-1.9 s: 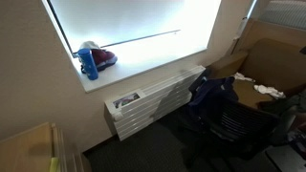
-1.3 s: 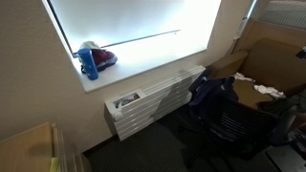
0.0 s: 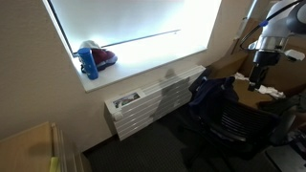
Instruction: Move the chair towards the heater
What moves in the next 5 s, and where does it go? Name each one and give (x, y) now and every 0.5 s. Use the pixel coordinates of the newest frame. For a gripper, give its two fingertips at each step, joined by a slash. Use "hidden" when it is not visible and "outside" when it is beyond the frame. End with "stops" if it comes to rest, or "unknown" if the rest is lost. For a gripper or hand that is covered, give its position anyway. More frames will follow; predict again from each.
gripper: (255, 87)/(251, 89) (256, 92)/(253, 97) (256, 95)/(255, 102) (251, 96)/(249, 105) (246, 95)/(242, 104) (246, 97)/(243, 106) (247, 100)/(243, 109) (244, 103)/(241, 113) (246, 105)/(243, 112) (246, 105)/(244, 109) (239, 94)/(237, 96)

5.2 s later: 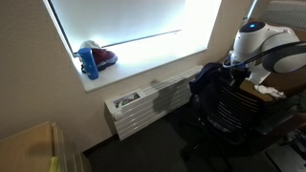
black office chair: (233, 116) (232, 113) (230, 112) (228, 113) (227, 114) (226, 114) (226, 115) (225, 115) (223, 113) (221, 112) (219, 111)
gripper: (236, 87)/(234, 90) (229, 81)/(227, 83) (221, 79)/(219, 80) (220, 80)/(218, 81) (221, 86)/(213, 89) (231, 92)/(218, 95) (232, 100)/(225, 104) (229, 100)/(226, 103) (217, 88)/(215, 90) (210, 81)/(207, 82) (205, 81)/(202, 82)

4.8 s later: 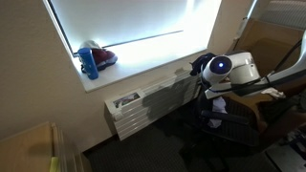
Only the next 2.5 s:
black office chair: (220, 111) (216, 111) (214, 110) (212, 110) stops
gripper: (207, 81)/(204, 82) (201, 80)/(198, 81) (196, 79)/(194, 80) (196, 76)/(193, 78) (193, 71)/(184, 76) (209, 51)/(190, 56)

